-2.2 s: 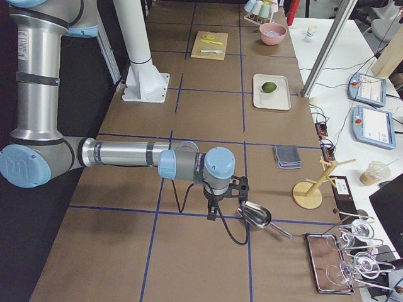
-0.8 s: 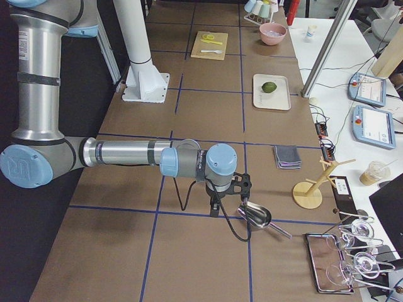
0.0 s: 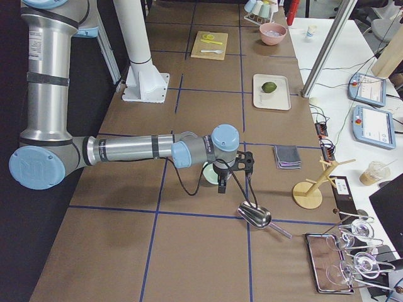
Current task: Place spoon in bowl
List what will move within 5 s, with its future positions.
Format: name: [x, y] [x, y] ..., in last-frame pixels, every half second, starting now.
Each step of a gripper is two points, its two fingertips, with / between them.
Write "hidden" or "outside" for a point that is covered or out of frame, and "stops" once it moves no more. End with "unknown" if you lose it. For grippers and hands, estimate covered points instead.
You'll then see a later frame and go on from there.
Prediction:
light green bowl: [216, 174] [216, 174] [216, 174] [219, 165] [226, 148] [234, 131] [227, 108] [221, 84] [219, 80] [218, 83] [218, 84]
robot's right gripper: [222, 170]/[222, 190] [219, 168]/[217, 186] [217, 175]/[215, 192] [217, 180]/[216, 186] [217, 176]/[217, 177] [229, 139]/[229, 140] [225, 101]/[225, 102] [217, 86]/[216, 87] [218, 88]/[218, 88] [215, 89]/[215, 89] [217, 87]/[215, 91]

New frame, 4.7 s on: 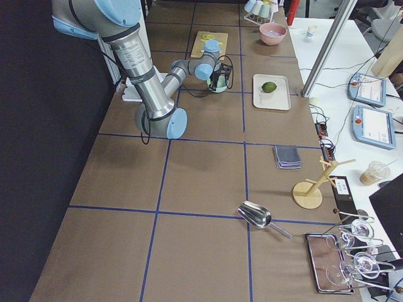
robot's left gripper: outside outside outside [227, 2]/[226, 7] [221, 23]/[221, 29] [212, 39]/[212, 45] [210, 45]/[210, 52] stops
robot's right gripper: [215, 88]/[215, 90] [218, 85]/[216, 90] [222, 76]/[219, 87] [230, 81]/[226, 93] [238, 88]/[237, 101] [244, 103]/[245, 117] [244, 107]/[246, 122] stops

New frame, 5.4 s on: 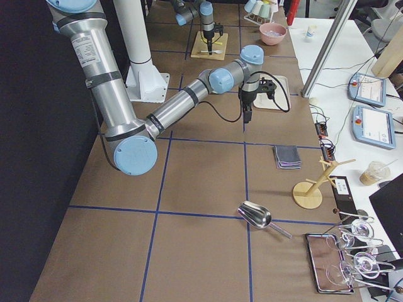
white spoon: [212, 52] [212, 51] [212, 50] [216, 48] [215, 55] [212, 68] [210, 75] hidden hidden hidden hidden
robot's left gripper: [210, 48]/[210, 54] [211, 49]/[210, 53] [211, 50]/[211, 52] [213, 46]/[213, 47] [215, 55]/[216, 56] [210, 72]/[211, 73] [210, 77]/[211, 78] [210, 78]/[212, 81] [211, 71]/[215, 77] [220, 45]/[221, 52] [228, 23]/[228, 29]
robot's right gripper: [244, 108]/[246, 122] [244, 108]/[246, 122] [244, 108]/[246, 122] [244, 108]/[246, 122] [244, 109]/[246, 124] [243, 111]/[245, 126] [243, 111]/[245, 126] [244, 111]/[246, 126] [244, 112]/[246, 127] [239, 132]/[243, 149] [221, 164]/[226, 184]

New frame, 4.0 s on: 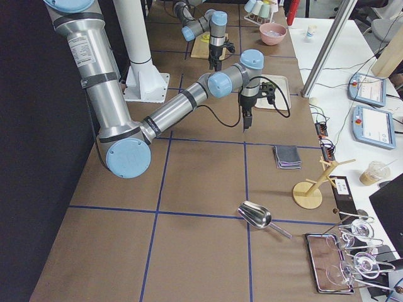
robot's left gripper: [211, 69]/[216, 76] [221, 43]/[222, 50] [229, 22]/[228, 28] [232, 10]/[231, 16] outside/[233, 5] outside outside outside stops
robot's right gripper: [244, 113]/[246, 128] [238, 135]/[242, 151] [221, 165]/[225, 185] [218, 184]/[223, 205] [222, 187]/[226, 208] [224, 179]/[226, 201] [223, 179]/[225, 201] [223, 180]/[225, 201] [223, 180]/[225, 202] [223, 182]/[224, 203] [222, 188]/[223, 210]

